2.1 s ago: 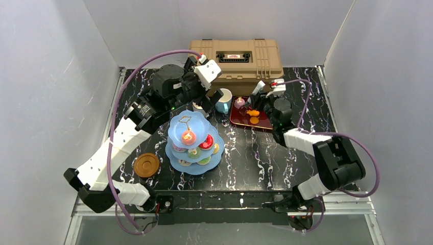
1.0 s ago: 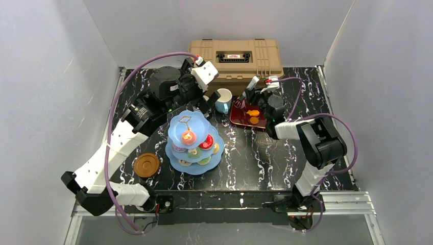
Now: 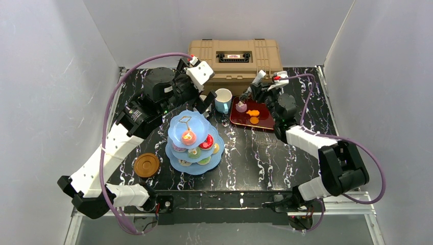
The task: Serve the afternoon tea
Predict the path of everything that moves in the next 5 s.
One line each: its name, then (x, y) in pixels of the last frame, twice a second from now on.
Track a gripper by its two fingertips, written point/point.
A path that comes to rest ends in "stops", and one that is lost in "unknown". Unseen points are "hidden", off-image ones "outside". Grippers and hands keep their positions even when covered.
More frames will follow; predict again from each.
metal serving tongs: (252, 86) (250, 90) (249, 92) (247, 94) (248, 94) (249, 93) (251, 92) (255, 91) (257, 93) (258, 91) (256, 89)
robot's left gripper: (199, 72)/(215, 94) (199, 73)/(215, 94) (198, 72)/(215, 94) (198, 72)/(215, 94) (198, 72)/(215, 94) (198, 72)/(215, 94) (203, 84)/(216, 107) (233, 90)/(240, 112) (247, 96)/(250, 108) (243, 96)/(245, 100) (240, 93)/(241, 97)
robot's right gripper: (252, 83)/(259, 82) (249, 88)/(256, 87) (250, 86)/(257, 85) (248, 89)/(256, 88) (246, 92)/(253, 91) (250, 90)/(250, 90) (249, 89)/(249, 89) (256, 94)/(256, 94) (251, 97)/(251, 97) (251, 95)/(257, 92) (249, 95)/(262, 94)

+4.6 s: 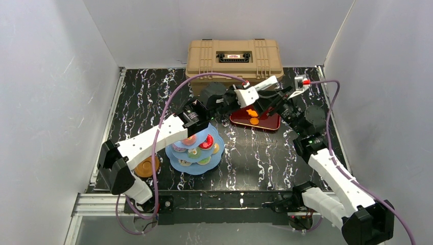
metal serving tongs: (256, 89) (256, 89) (256, 89) (255, 89) (252, 99) (242, 130) (242, 131) (242, 130) (242, 130) (242, 128) (244, 127)
robot's left gripper: (242, 94)/(243, 98) (240, 93)/(242, 97) (241, 95)/(243, 99) (240, 93)/(243, 100) (232, 86)/(243, 109) (209, 72)/(226, 93) (207, 78)/(223, 99) (209, 81)/(223, 103) stops
robot's right gripper: (248, 94)/(259, 90) (249, 95)/(262, 95) (245, 90)/(257, 91) (245, 88)/(251, 88) (246, 89)/(257, 89) (245, 91)/(255, 89) (236, 111)/(247, 108) (239, 129)/(251, 135) (236, 128)/(243, 137) (240, 130)/(242, 133) (243, 128)/(244, 129)

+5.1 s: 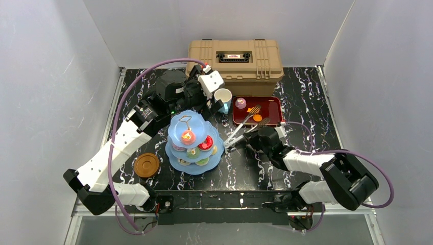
metal serving tongs: (245, 127) (238, 121) (231, 115) (228, 110) (232, 106) (239, 92) (239, 75) (236, 74) (238, 74) (237, 75) (242, 78)
robot's left gripper: (209, 82)/(222, 105) (220, 90)/(222, 117) (231, 114)/(221, 126) (235, 111)/(229, 115) (234, 106)/(231, 108) (237, 79)/(237, 83) (232, 71)/(233, 75) (232, 69)/(233, 73) (233, 70)/(235, 74) (233, 71)/(235, 76) (230, 66)/(239, 92)
robot's right gripper: (245, 133)/(246, 135) (248, 124)/(248, 124) (230, 114)/(230, 114) (230, 114)/(230, 114) (231, 112)/(242, 107) (254, 80)/(274, 73) (250, 63)/(267, 62) (252, 63)/(271, 66) (234, 71)/(246, 74) (235, 67)/(240, 68) (238, 69)/(243, 70)

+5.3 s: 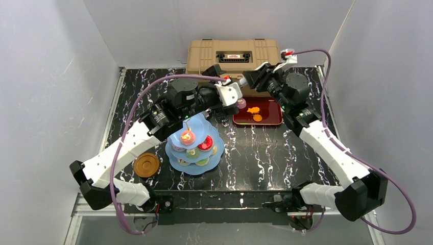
metal serving tongs: (246, 80) (247, 86) (248, 92) (248, 92) stops
robot's left gripper: (227, 71)/(237, 98) (214, 62)/(230, 87) (210, 63)/(227, 87) (209, 61)/(226, 85) (209, 60)/(226, 84) (208, 60)/(226, 84) (209, 63)/(225, 86) (211, 67)/(224, 85) stops
robot's right gripper: (244, 71)/(252, 71) (248, 84)/(256, 83) (246, 84)/(254, 83) (244, 84)/(253, 83) (243, 87)/(251, 86) (242, 86)/(250, 85) (245, 89)/(252, 88) (250, 88)/(258, 87) (250, 88)/(257, 87) (248, 87)/(255, 85) (247, 86)/(254, 84)

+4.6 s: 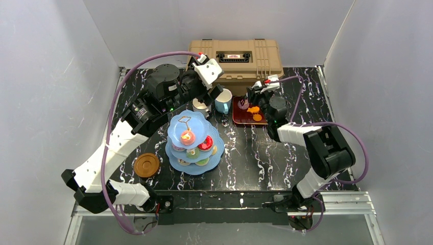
metal serving tongs: (250, 95) (250, 95) (249, 93) (246, 91) (244, 89) (244, 90) (247, 90) (248, 94) (232, 111) (224, 119) (219, 118)
small pink cake: (243, 104) (244, 104) (245, 104) (244, 104) (244, 104) (244, 104) (244, 103) (242, 106) (228, 124) (222, 132) (217, 129)
robot's left gripper: (211, 67)/(223, 85) (211, 67)/(223, 85) (211, 67)/(223, 85) (211, 67)/(223, 85) (211, 67)/(223, 84) (209, 67)/(221, 84) (209, 68)/(221, 85) (207, 69)/(219, 85) (196, 77)/(208, 92) (193, 82)/(205, 96) (193, 81)/(205, 96)
robot's right gripper: (248, 86)/(255, 85) (246, 86)/(254, 84) (245, 87)/(256, 84) (244, 85)/(253, 83) (239, 82)/(248, 80) (239, 83)/(246, 81) (243, 84)/(250, 82) (245, 85)/(253, 83) (227, 105)/(234, 101) (218, 114)/(224, 109) (211, 111)/(217, 107)

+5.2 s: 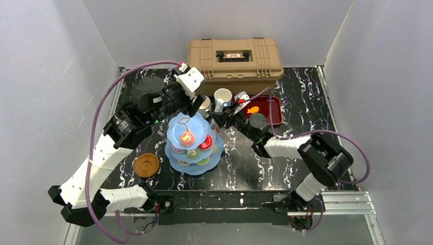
metal serving tongs: (217, 116) (217, 118) (217, 117) (222, 113) (241, 105) (259, 99) (263, 96) (260, 93) (257, 93) stops
robot's left gripper: (193, 81)/(205, 95) (193, 81)/(205, 95) (193, 81)/(205, 95) (193, 81)/(205, 95) (194, 81)/(206, 96) (194, 78)/(207, 95) (192, 75)/(206, 92) stops
robot's right gripper: (210, 112)/(216, 108) (209, 114)/(215, 109) (209, 114)/(216, 109) (216, 107)/(222, 103) (229, 102)/(236, 99) (259, 90)/(267, 89) (263, 88)/(271, 88) (258, 84)/(266, 84) (255, 84)/(263, 83) (251, 88)/(258, 86) (252, 88)/(259, 86)

